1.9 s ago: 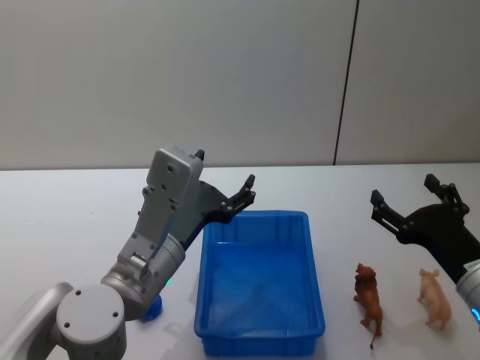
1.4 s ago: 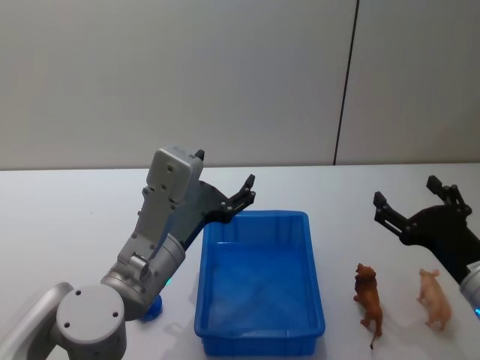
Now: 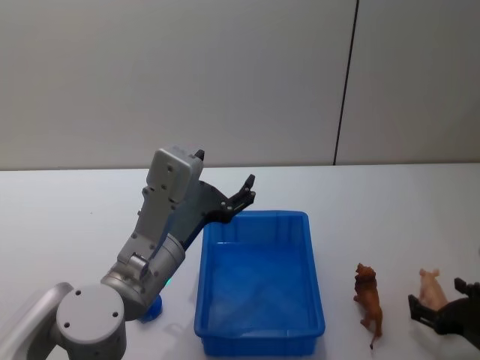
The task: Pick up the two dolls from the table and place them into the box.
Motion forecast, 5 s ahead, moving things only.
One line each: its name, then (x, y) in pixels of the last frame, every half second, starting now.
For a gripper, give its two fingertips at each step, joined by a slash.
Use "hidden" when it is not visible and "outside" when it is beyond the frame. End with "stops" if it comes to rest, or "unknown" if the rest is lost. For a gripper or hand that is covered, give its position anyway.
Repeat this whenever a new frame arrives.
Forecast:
pink toy pig: (434, 299) (436, 294) (437, 289) (429, 264) (394, 232) (334, 229) (272, 273) (236, 308) stops
robot's right gripper: (412, 301)/(455, 285) (412, 315)/(448, 301) (428, 311)/(445, 305) (423, 284)/(440, 278) (388, 247)/(405, 239) (326, 246)/(340, 235) (280, 265)/(300, 246) (281, 267)/(317, 237) (328, 277)/(365, 252) (357, 303)/(395, 280) (360, 322)/(395, 301)

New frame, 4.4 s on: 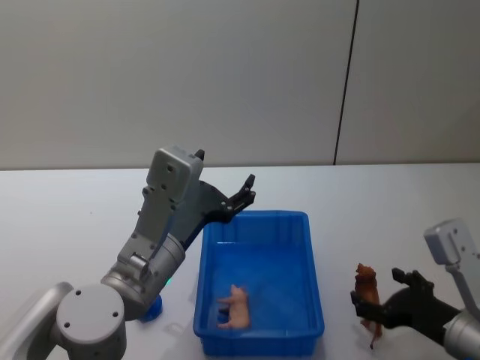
brown toy lion: (368, 299) (368, 299) (366, 290) (363, 281) (338, 240) (292, 261) (275, 286) (275, 290) stops
robot's left gripper: (201, 151)/(249, 176) (201, 151)/(249, 176) (201, 151)/(249, 176) (201, 151)/(249, 176) (201, 151)/(249, 176) (201, 151)/(249, 176) (201, 151)/(249, 176) (201, 151)/(249, 176) (197, 154)/(245, 178) (160, 185)/(210, 205) (121, 240)/(172, 257)
robot's right gripper: (354, 297)/(392, 274) (360, 321)/(397, 299) (362, 319)/(383, 307) (366, 299)/(377, 293) (348, 259)/(359, 252) (299, 247)/(312, 236) (277, 258)/(305, 233) (309, 252)/(345, 224) (338, 248)/(376, 223) (347, 247)/(385, 222) (350, 246)/(388, 222)

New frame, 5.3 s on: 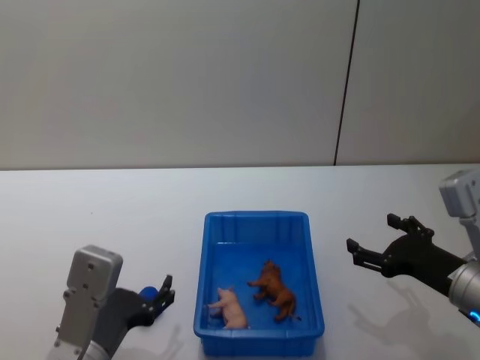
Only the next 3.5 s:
round blue toy: (147, 304) (147, 304) (147, 304) (144, 298) (144, 283) (165, 235) (214, 215) (221, 283)
robot's left gripper: (117, 263)/(167, 278) (123, 285)/(169, 299) (124, 289)/(166, 304) (132, 291)/(156, 300) (133, 276)/(153, 284) (154, 221)/(171, 230) (210, 181)/(238, 198) (221, 167)/(264, 194)

